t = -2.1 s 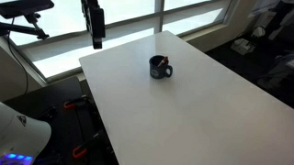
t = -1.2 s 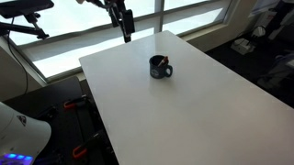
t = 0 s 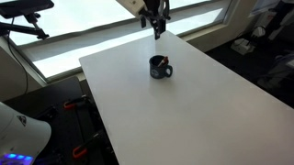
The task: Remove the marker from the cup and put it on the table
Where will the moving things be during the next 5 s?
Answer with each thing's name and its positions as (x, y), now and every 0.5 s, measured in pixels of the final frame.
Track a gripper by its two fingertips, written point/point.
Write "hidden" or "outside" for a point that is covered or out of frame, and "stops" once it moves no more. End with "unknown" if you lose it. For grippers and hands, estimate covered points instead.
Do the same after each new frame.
gripper: (158, 38)/(145, 28) (162, 57)/(150, 48) (161, 60)/(152, 53) (165, 59)/(156, 52) (168, 60)/(160, 54) (167, 63)/(159, 56) (161, 64)/(158, 62) (154, 64)/(154, 64) (159, 62)/(152, 57) (165, 49)/(151, 42) (167, 49)/(154, 41)

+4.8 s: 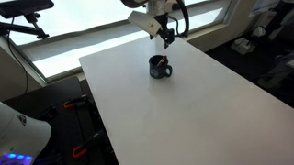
red and white marker: (160, 64) (160, 64) (160, 64) (161, 64) (162, 64) (162, 63) (162, 63) (161, 61) (167, 58) (182, 54) (189, 61)
dark blue mug: (159, 67) (159, 67) (159, 67) (161, 67) (165, 67) (166, 68) (164, 68) stops
gripper: (166, 47)/(153, 39) (167, 55)/(154, 46) (166, 61)/(155, 53) (166, 60)/(158, 54) (167, 60)/(161, 55) (168, 57)/(165, 55) (169, 58)/(166, 56) (169, 58)/(166, 56) (169, 47)/(167, 45) (183, 29)/(180, 27) (209, 59)/(206, 56)

